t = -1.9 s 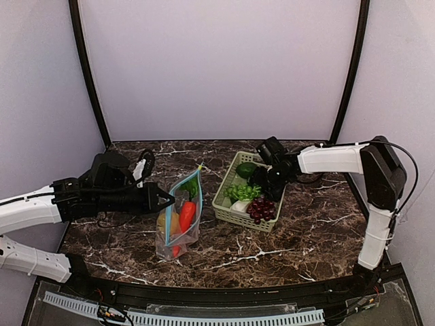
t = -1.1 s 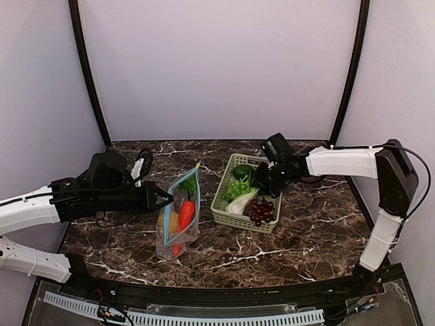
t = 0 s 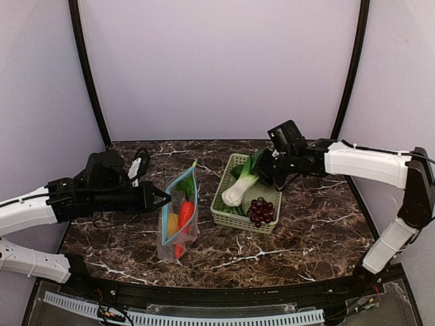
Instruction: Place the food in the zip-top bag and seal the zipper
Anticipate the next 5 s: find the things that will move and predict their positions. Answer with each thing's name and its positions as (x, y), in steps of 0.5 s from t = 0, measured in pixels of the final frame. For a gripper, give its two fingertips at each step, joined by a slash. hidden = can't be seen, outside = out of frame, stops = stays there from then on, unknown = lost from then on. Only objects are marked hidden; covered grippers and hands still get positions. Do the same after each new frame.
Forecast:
clear zip-top bag: (179, 216) (178, 216) (178, 216) (180, 216) (188, 213) (195, 210) (194, 215) (194, 217) (191, 221) (185, 232) (185, 232)
bok choy: (245, 179) (240, 181) (238, 182) (241, 175) (235, 159) (230, 143) (209, 151) (198, 164) (204, 182) (205, 204) (206, 199)
yellow apple: (171, 223) (170, 223) (170, 224) (172, 224) (180, 221) (188, 218) (186, 219) (186, 219) (178, 228) (161, 241) (163, 239)
orange carrot with green leaves: (185, 217) (184, 217) (184, 218) (186, 218) (194, 215) (202, 213) (199, 215) (198, 217) (192, 226) (182, 237) (183, 236)
left gripper: (171, 197)/(171, 200) (171, 197)/(171, 200) (170, 197)/(170, 199) (172, 195)/(172, 197) (180, 191)/(180, 193) (188, 187)/(188, 190) (188, 187)/(188, 191) (188, 187)/(188, 190) (189, 190)/(189, 193) (190, 194)/(190, 196) (191, 194)/(191, 197)
right gripper: (256, 164)/(262, 176) (248, 171)/(255, 181) (244, 175)/(252, 183) (246, 167)/(255, 174) (239, 151)/(246, 153) (231, 135)/(236, 133) (209, 145)/(216, 144) (197, 162)/(205, 161) (203, 180)/(210, 178) (203, 201)/(211, 198) (203, 197)/(211, 195)

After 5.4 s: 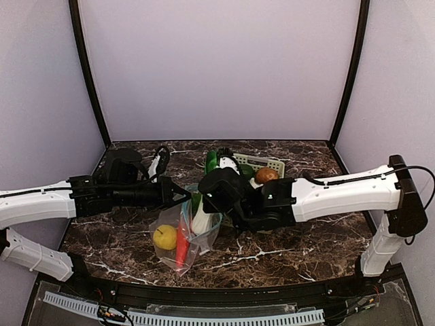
clear zip-top bag: (185, 231) (185, 234) (187, 238) (188, 238) (183, 244) (179, 246) (175, 247) (177, 244) (198, 213) (213, 224) (211, 226)
bok choy: (207, 194) (212, 201) (220, 208) (224, 212) (226, 212) (227, 212) (228, 212) (230, 209) (245, 183) (234, 167) (227, 180)
yellow apple: (165, 237) (163, 239) (161, 241) (161, 241) (155, 245) (153, 247) (151, 248) (152, 245) (179, 219) (194, 236) (192, 236)
orange carrot with green leaves: (185, 234) (183, 238) (182, 242) (182, 242) (176, 246) (174, 248) (172, 249) (174, 247) (198, 218) (211, 229) (209, 230)
left gripper: (192, 195)/(192, 198) (199, 191)/(198, 195) (208, 193)/(206, 197) (217, 196)/(213, 200) (210, 202)/(207, 206) (207, 206)/(204, 209) (204, 208)/(200, 210) (203, 204)/(200, 207) (208, 175)/(207, 178) (213, 182)/(212, 185) (210, 183)/(210, 186)
right gripper: (203, 194)/(212, 192) (211, 201)/(218, 199) (221, 211)/(227, 207) (224, 214)/(230, 210) (224, 215)/(230, 211) (225, 215)/(231, 211) (226, 215)/(233, 211) (229, 211)/(235, 208) (247, 182)/(253, 180) (235, 169)/(241, 167) (226, 186)/(234, 184)

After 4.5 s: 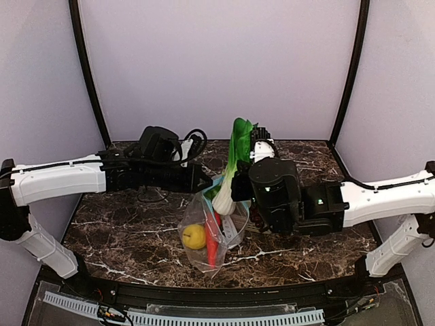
clear zip-top bag: (213, 224) (211, 225) (200, 234) (195, 244) (193, 248) (188, 254) (186, 255) (188, 247) (182, 247) stops
bok choy: (235, 166) (227, 178) (224, 208) (221, 227) (218, 233) (211, 240) (209, 241) (215, 227) (219, 231) stops
yellow apple: (194, 236) (192, 236) (181, 236) (177, 243) (173, 244) (164, 248) (164, 251) (164, 244) (160, 244) stops
orange carrot with green leaves: (211, 229) (210, 230) (201, 237) (196, 248) (192, 249) (185, 256) (184, 257) (183, 248) (179, 249) stops
left gripper: (213, 182)/(212, 185) (210, 183)/(210, 185) (211, 187)/(210, 190) (210, 193)/(209, 196) (209, 196)/(208, 199) (203, 203)/(203, 206) (202, 203)/(201, 206) (194, 198)/(193, 201) (192, 203)/(191, 206) stops
right gripper: (235, 168)/(242, 166) (226, 185)/(234, 182) (226, 209)/(231, 206) (222, 222)/(228, 218) (216, 226)/(223, 222) (209, 232)/(215, 228) (209, 233)/(215, 228) (221, 227)/(229, 223) (229, 234)/(236, 226) (223, 235)/(228, 228) (213, 223)/(219, 221)

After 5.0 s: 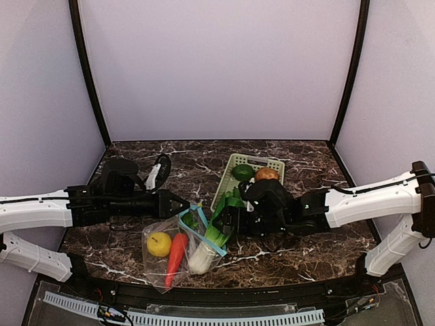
clear zip-top bag: (181, 247) (179, 247) (182, 247) (186, 248) (187, 250) (182, 254) (179, 256) (183, 250) (193, 236) (206, 219) (205, 224)
bok choy: (216, 232) (213, 232) (212, 228) (213, 225) (215, 229) (213, 229) (213, 229) (218, 223) (221, 209) (220, 191) (216, 218)
yellow apple: (159, 244) (157, 243) (156, 244) (156, 244) (156, 244) (151, 245) (149, 246) (154, 242) (168, 234) (185, 224) (184, 234)
orange carrot with green leaves: (179, 249) (177, 249) (176, 249) (176, 250) (177, 251) (172, 254) (170, 255) (175, 250) (188, 237) (203, 222) (201, 231)
left gripper: (190, 204)/(190, 206) (190, 205)/(189, 208) (193, 203)/(192, 206) (204, 198)/(202, 202) (213, 202)/(210, 207) (206, 211)/(203, 215) (205, 215)/(201, 219) (205, 209)/(201, 213) (207, 194)/(204, 197) (209, 176)/(208, 179) (209, 177)/(208, 180)
right gripper: (213, 223)/(219, 221) (212, 223)/(218, 219) (215, 217)/(220, 215) (214, 216)/(220, 213) (216, 219)/(222, 216) (214, 220)/(220, 216) (214, 220)/(220, 217) (221, 214)/(226, 211) (224, 200)/(230, 197) (223, 184)/(229, 182) (216, 208)/(222, 204)

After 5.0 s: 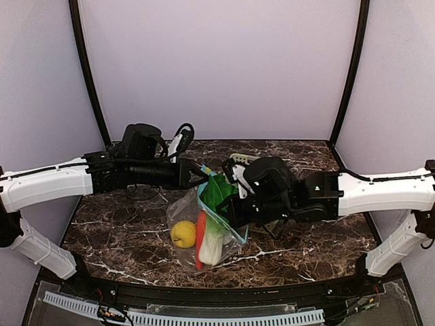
clear zip-top bag: (205, 224) (201, 225) (194, 222) (194, 222) (195, 223) (196, 222) (209, 219) (209, 222) stops
bok choy: (215, 219) (208, 224) (201, 221) (203, 221) (204, 223) (205, 222) (212, 218) (211, 222) (209, 226) (204, 230) (204, 226)
yellow apple: (184, 234) (177, 231) (166, 227) (167, 227) (166, 228) (168, 229) (190, 230) stops
orange carrot with green leaves: (201, 231) (194, 231) (186, 225) (186, 225) (186, 226) (187, 227) (205, 231) (206, 232) (206, 232) (209, 232) (210, 232)
left gripper: (209, 177)/(208, 180) (207, 179)/(206, 181) (200, 179)/(199, 181) (198, 181)/(198, 183) (198, 181)/(198, 184) (198, 181)/(197, 183) (195, 168)/(194, 172) (229, 184)/(225, 189) (227, 197)/(221, 203) (220, 206)/(213, 211) (217, 174)/(211, 180)
right gripper: (216, 208)/(222, 204) (207, 212)/(213, 207) (201, 214)/(206, 207) (218, 209)/(223, 205) (230, 215)/(234, 212) (231, 210)/(234, 207) (231, 199)/(232, 197) stops

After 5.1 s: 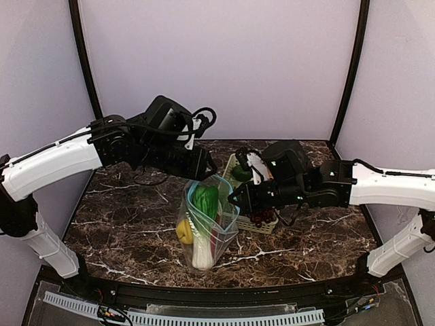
yellow apple: (187, 231) (188, 231) (188, 231) (188, 231) (189, 232) (192, 231) (195, 231) (197, 231) stops
orange carrot with green leaves: (210, 232) (209, 232) (209, 232) (209, 232) (210, 232) (213, 233) (216, 233) stops
left gripper: (217, 168)/(211, 175) (199, 192)/(192, 200) (201, 186)/(196, 193) (204, 190)/(197, 197) (199, 193)/(195, 198) (197, 184)/(194, 189) (195, 175)/(193, 179) (194, 173)/(192, 177) (192, 180)/(190, 185) (195, 186)/(192, 190) (195, 186)/(193, 190)
right gripper: (228, 199)/(229, 197) (227, 200)/(228, 198) (226, 201)/(228, 199) (226, 200)/(227, 198) (225, 198)/(226, 196) (223, 199)/(224, 197) (221, 200)/(222, 198) stops

